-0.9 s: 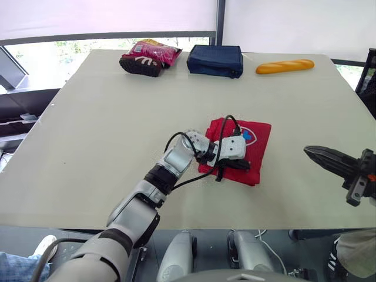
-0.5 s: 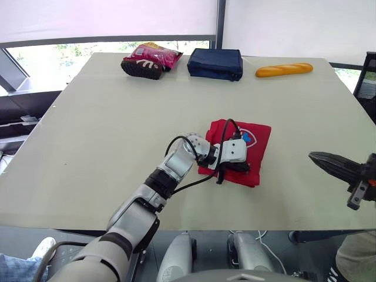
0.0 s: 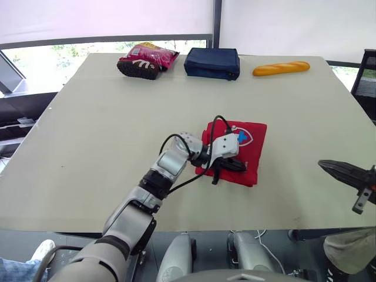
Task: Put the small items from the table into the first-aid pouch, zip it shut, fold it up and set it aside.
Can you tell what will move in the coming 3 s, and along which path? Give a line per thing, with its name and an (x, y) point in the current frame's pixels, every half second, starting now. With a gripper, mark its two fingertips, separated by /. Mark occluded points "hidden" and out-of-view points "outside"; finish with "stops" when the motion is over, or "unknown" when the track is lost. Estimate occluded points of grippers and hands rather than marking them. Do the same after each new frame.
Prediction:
red first-aid pouch: (234, 152) (234, 152) (230, 150) (230, 150) (227, 150) (270, 113) (298, 102)
left gripper: (246, 167)/(246, 170) (218, 141)/(218, 143) (204, 137)/(204, 139) (196, 135)/(196, 136) (194, 139)/(194, 142) (185, 121)/(190, 144) (182, 113)/(189, 144)
right gripper: (318, 162)/(318, 163) (276, 135)/(275, 136) (247, 139)/(246, 140) (268, 143)/(258, 156) (237, 153)/(239, 156) (274, 120)/(276, 123) (294, 112)/(296, 114)

